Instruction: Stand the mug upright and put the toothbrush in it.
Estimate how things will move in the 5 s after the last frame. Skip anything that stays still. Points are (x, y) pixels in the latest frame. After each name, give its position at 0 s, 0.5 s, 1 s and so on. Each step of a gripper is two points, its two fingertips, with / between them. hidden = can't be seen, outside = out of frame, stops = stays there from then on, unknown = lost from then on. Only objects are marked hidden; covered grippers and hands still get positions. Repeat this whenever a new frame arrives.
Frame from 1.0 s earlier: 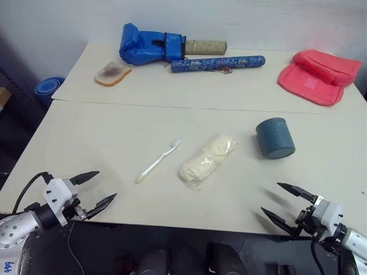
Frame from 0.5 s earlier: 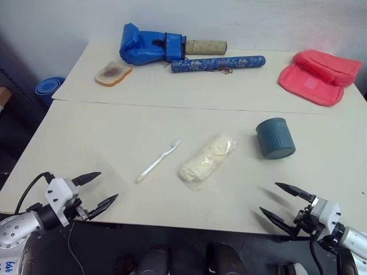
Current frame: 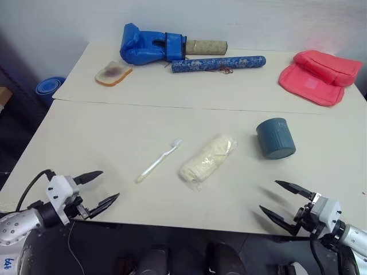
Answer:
plastic-wrapped cream roll: (208, 159) (208, 159) (209, 159) (151, 160) (92, 161) (69, 162) stops
teal ribbed mug: (275, 138) (275, 138) (275, 138) (275, 138) (275, 138) (275, 138) (275, 138) (270, 137) (258, 134) (217, 128) (210, 138)
left gripper: (103, 171)/(120, 193) (179, 139)/(190, 157) (209, 157)/(216, 168) (147, 152)/(157, 162) (85, 148)/(98, 155) (83, 146)/(95, 160) (151, 155)/(157, 183) (153, 159)/(161, 187) (149, 154)/(159, 182) (140, 148)/(152, 173) (107, 153)/(123, 175)
right gripper: (275, 180)/(259, 205) (264, 169)/(247, 199) (276, 175)/(257, 202) (270, 171)/(253, 200) (263, 168)/(250, 198) (280, 163)/(265, 189) (327, 155)/(306, 167) (282, 134)/(280, 136) (270, 134)/(270, 138) (229, 115)/(228, 120) (234, 133)/(229, 146)

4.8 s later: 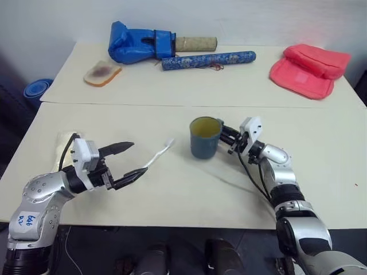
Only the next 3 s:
teal ribbed mug: (206, 137) (215, 140) stops
white toothbrush: (158, 160) (158, 160) (158, 160) (159, 158) (159, 155) (206, 84) (227, 115)
left gripper: (135, 143)/(148, 168) (67, 167)/(85, 186) (106, 152)/(121, 171) (132, 153)/(140, 164) (158, 154)/(160, 157) (201, 97)/(207, 99) (216, 98)/(225, 108)
right gripper: (219, 124)/(217, 131) (257, 145)/(248, 168) (252, 160)/(247, 194) (251, 164)/(245, 198) (250, 168)/(243, 202) (268, 155)/(251, 184) (273, 143)/(250, 171)

